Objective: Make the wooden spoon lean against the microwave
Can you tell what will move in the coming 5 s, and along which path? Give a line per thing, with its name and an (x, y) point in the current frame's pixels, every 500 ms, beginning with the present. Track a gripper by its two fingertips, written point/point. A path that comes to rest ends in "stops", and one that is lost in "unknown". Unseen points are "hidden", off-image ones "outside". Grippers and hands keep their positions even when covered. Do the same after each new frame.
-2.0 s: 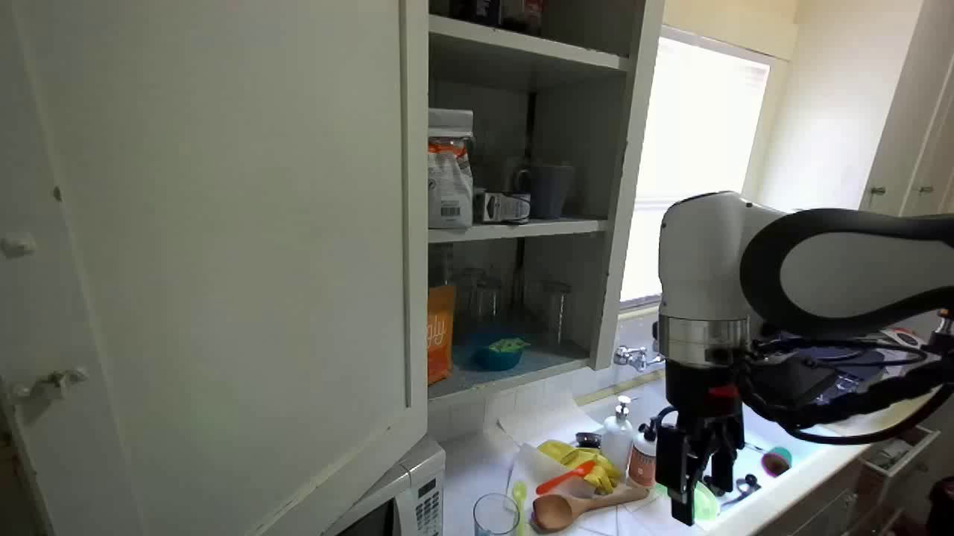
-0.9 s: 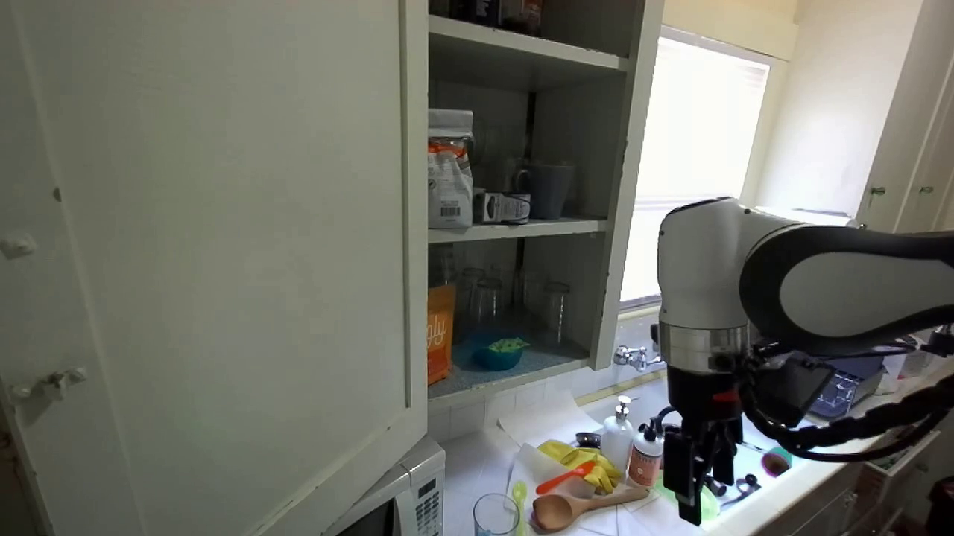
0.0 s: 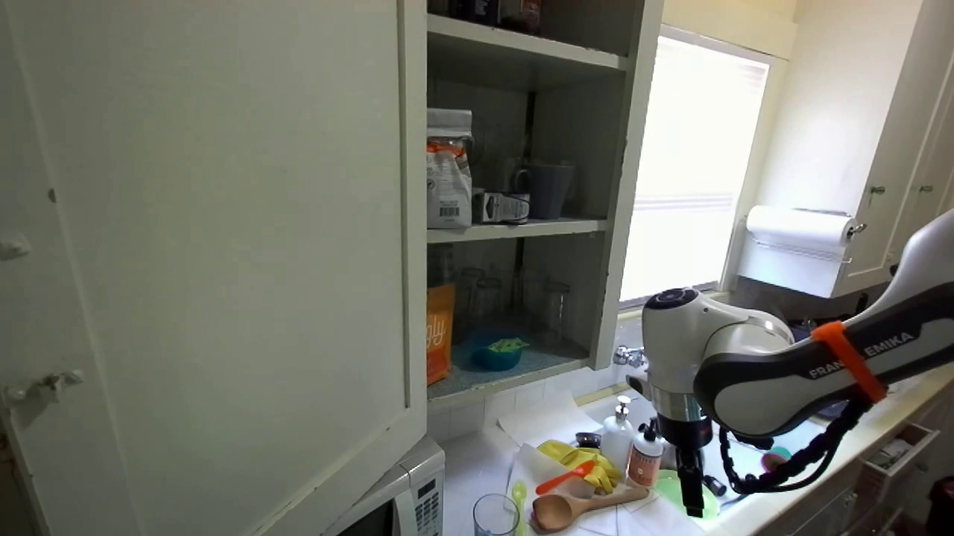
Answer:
gripper: (689, 468)/(694, 511) (686, 468)/(692, 511) (642, 457)/(650, 500) (643, 487)/(650, 529) (640, 486)/(648, 527) (633, 486)/(643, 528) (635, 493)/(648, 534) (618, 488)/(631, 529) (613, 485)/(625, 525) (599, 484)/(612, 523) (597, 497)/(605, 521)

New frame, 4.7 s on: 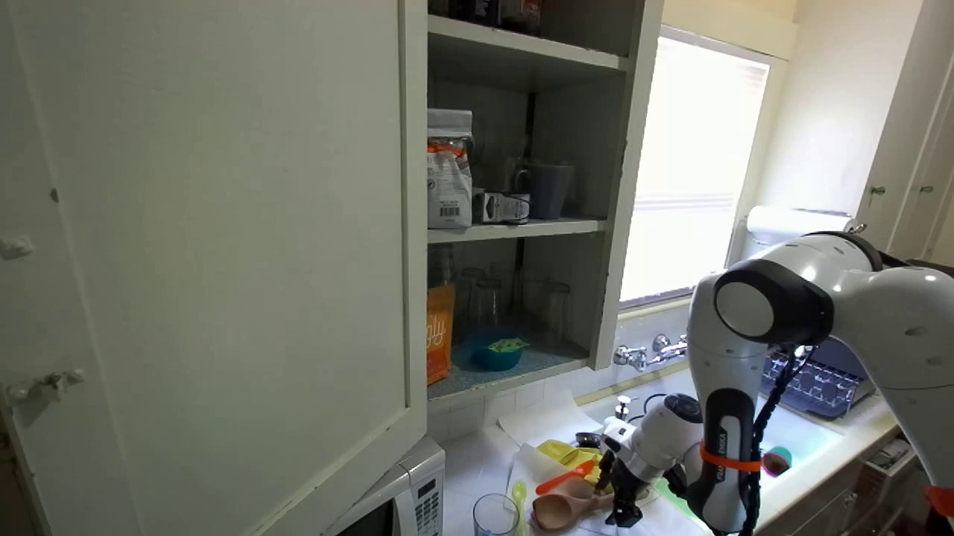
wooden spoon: (583, 505) (583, 505) (583, 505) (583, 505) (579, 503) (574, 495) (569, 483) (564, 479) (559, 481) (533, 449) (504, 424)
gripper: (598, 489)/(608, 523) (597, 495)/(606, 521) (595, 487)/(605, 515) (594, 492)/(603, 514) (594, 499)/(597, 508) (580, 489)/(583, 498) (582, 483)/(585, 492) (574, 474)/(577, 484) (560, 481)/(565, 492) (529, 452)/(533, 463) (514, 435)/(515, 444)

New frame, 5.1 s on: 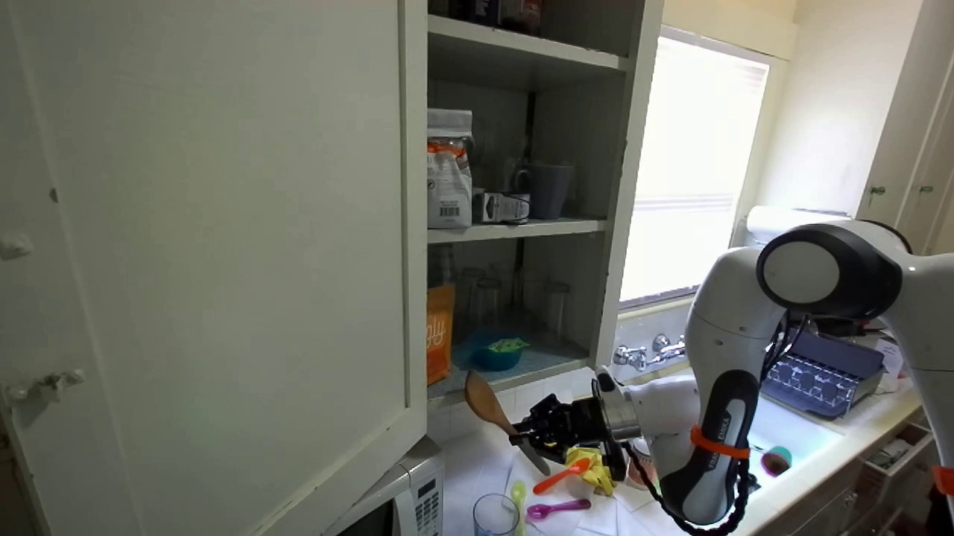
wooden spoon: (501, 420) (483, 409) (482, 409) (483, 409) (482, 409) (480, 410) (473, 415) (466, 420) (460, 438) (459, 452) (459, 465)
gripper: (510, 433)/(510, 442) (488, 424)/(487, 433) (487, 424)/(487, 433) (487, 424)/(487, 433) (487, 424)/(487, 433) (487, 424)/(487, 433) (487, 426)/(487, 435) (472, 433)/(472, 442) (465, 451)/(465, 460) (464, 467)/(464, 476) (464, 480)/(465, 489)

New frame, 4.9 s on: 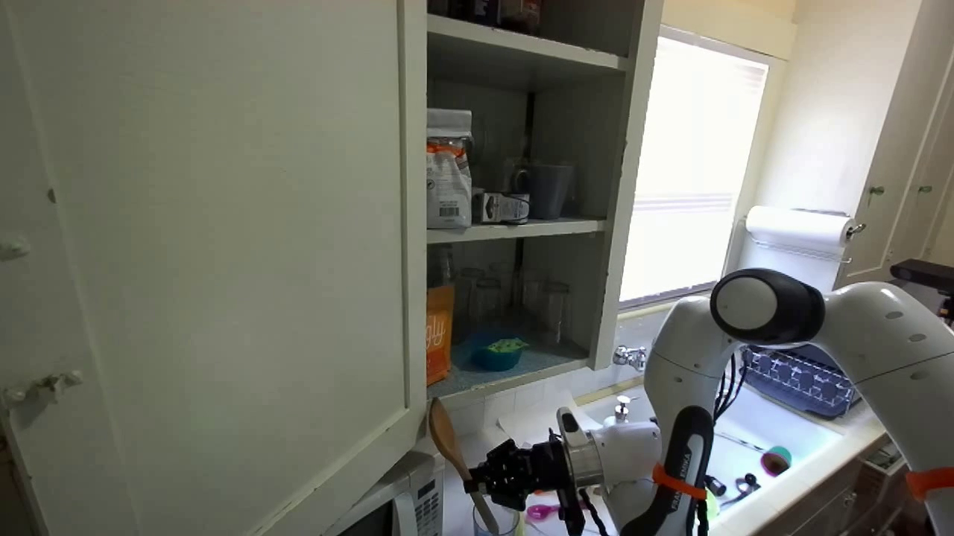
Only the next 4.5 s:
wooden spoon: (459, 465) (458, 471) (458, 474) (459, 480) (465, 488) (470, 496) stops
gripper: (464, 478)/(465, 488) (463, 487)/(464, 496) (465, 491)/(465, 500) (467, 495)/(467, 504) (470, 498)/(470, 506) (473, 499)/(473, 509) (476, 489)/(477, 520) (475, 470)/(477, 509) (498, 448)/(496, 484) (551, 448)/(546, 482)

